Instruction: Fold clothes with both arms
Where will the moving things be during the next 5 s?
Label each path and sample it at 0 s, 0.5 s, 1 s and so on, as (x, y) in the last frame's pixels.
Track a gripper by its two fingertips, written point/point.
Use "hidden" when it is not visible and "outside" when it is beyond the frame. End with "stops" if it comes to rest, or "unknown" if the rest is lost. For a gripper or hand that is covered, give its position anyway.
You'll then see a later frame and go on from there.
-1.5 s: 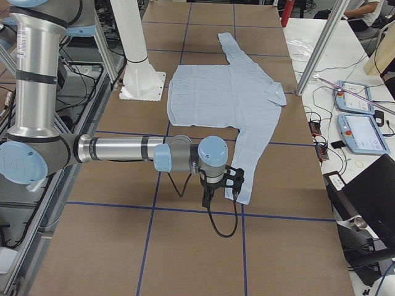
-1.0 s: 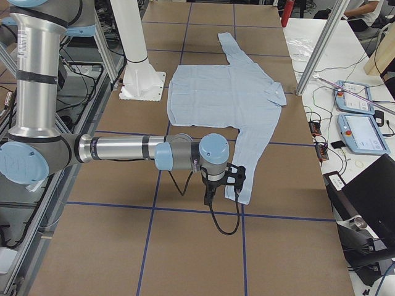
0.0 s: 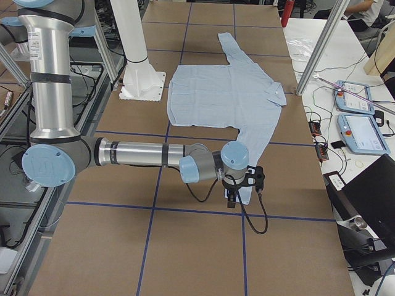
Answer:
robot's right gripper: (231, 182)/(231, 203) (233, 183)/(235, 203) (230, 184)/(232, 202) (231, 186)/(233, 204) (231, 187)/(233, 203) (231, 189)/(232, 201) (229, 190)/(230, 201) (230, 190)/(231, 198) (231, 190)/(232, 193) (234, 184)/(234, 184) (243, 153)/(243, 154)

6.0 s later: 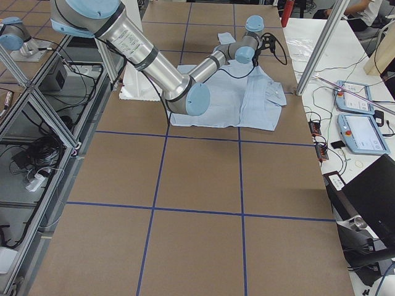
robot's left gripper: outside/(230, 1) outside/(230, 1) outside/(230, 1) outside/(230, 1) (234, 2)/(233, 7) (229, 11)/(230, 15) (223, 23)/(225, 27) (220, 30)/(222, 34) (219, 32)/(220, 36) stops
robot's right gripper: (254, 66)/(254, 66) (249, 67)/(249, 67) (245, 71)/(245, 72) (246, 60)/(248, 68) (247, 59)/(248, 69) (249, 78)/(252, 88) (252, 97)/(258, 109) (253, 104)/(259, 116) stops

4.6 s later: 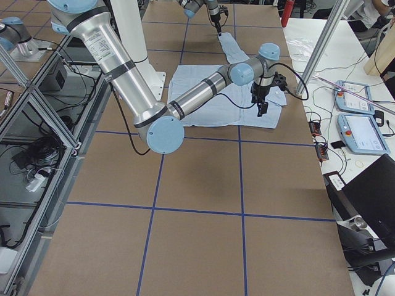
robot's left gripper: (218, 33)/(219, 36) (219, 35)/(219, 35) (221, 33)/(221, 33) (233, 35)/(233, 35) (244, 41)/(244, 41) (261, 53)/(261, 53) (253, 66)/(253, 66) (239, 91)/(240, 91) (232, 96)/(240, 96) (239, 90)/(248, 89) (247, 89)/(255, 89)
robot's right gripper: (253, 103)/(259, 116) (253, 103)/(259, 116) (253, 106)/(258, 119) (246, 115)/(251, 128) (238, 122)/(243, 137) stops

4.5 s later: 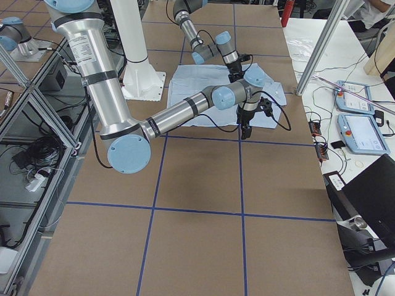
robot's left gripper: (239, 90)/(248, 89) (247, 89)/(255, 89) (243, 94)/(249, 95) (241, 95)/(246, 97) (241, 97)/(247, 98) (242, 98)/(247, 98) (244, 97)/(249, 96) (245, 97)/(250, 95) (242, 95)/(246, 94) (236, 83)/(239, 84) (230, 58)/(230, 61)
robot's right gripper: (238, 124)/(243, 139) (239, 124)/(243, 139) (239, 125)/(243, 139) (239, 126)/(243, 140) (239, 126)/(243, 141) (238, 127)/(243, 141) (238, 127)/(243, 141) (238, 126)/(243, 140) (236, 120)/(240, 134) (230, 108)/(233, 122) (233, 101)/(238, 114)

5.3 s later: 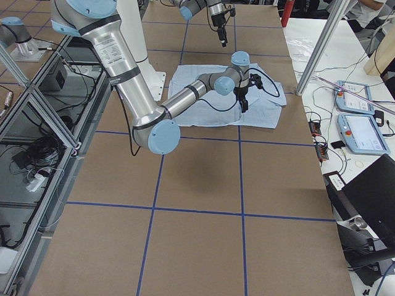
robot's left gripper: (226, 44)/(224, 47) (227, 33)/(224, 37) (229, 30)/(226, 34) (229, 30)/(226, 35) (229, 31)/(226, 35) (229, 32)/(226, 36) (229, 33)/(226, 38) (229, 33)/(226, 38) (226, 33)/(223, 38) (220, 34)/(218, 38) (218, 34)/(216, 38)
robot's right gripper: (238, 100)/(243, 112) (247, 94)/(252, 104) (246, 91)/(252, 100) (243, 94)/(249, 102) (242, 97)/(248, 105) (245, 99)/(251, 107) (251, 102)/(257, 109) (255, 109)/(262, 118) (233, 110)/(238, 122) (207, 114)/(208, 127) (191, 111)/(189, 123)

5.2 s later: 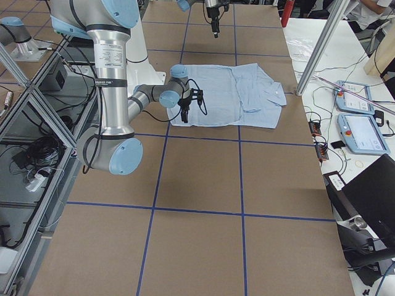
robot's left gripper: (218, 34)/(216, 38) (218, 34)/(216, 39) (218, 34)/(216, 39) (218, 34)/(217, 39) (218, 34)/(217, 39) (218, 34)/(216, 39) (218, 34)/(216, 39) (218, 34)/(216, 39) (198, 46)/(199, 51) (189, 58)/(190, 63) (187, 62)/(188, 68)
robot's right gripper: (188, 110)/(186, 122) (183, 115)/(182, 126) (181, 119)/(179, 129) (180, 121)/(179, 128) (178, 121)/(177, 128) (178, 123)/(177, 129) (178, 124)/(177, 126) (178, 123)/(178, 123) (179, 116)/(179, 116) (180, 114)/(180, 114) (181, 113)/(181, 113)

